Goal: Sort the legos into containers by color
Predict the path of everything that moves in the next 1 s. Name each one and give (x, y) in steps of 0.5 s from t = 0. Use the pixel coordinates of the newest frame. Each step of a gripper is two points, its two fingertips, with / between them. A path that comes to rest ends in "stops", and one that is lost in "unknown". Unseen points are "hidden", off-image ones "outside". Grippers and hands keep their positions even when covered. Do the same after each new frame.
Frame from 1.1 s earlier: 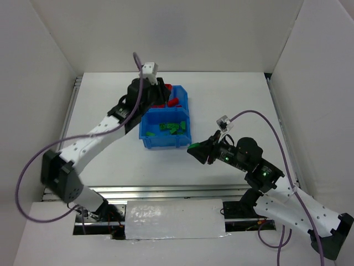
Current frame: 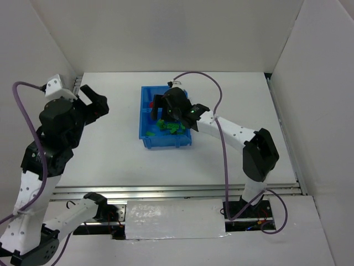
robot's left gripper: (85, 106)/(106, 97) (69, 129)/(92, 119) (43, 151)/(67, 140)
robot's right gripper: (151, 115)/(168, 116) (189, 112)/(209, 112) (259, 139)/(279, 142)

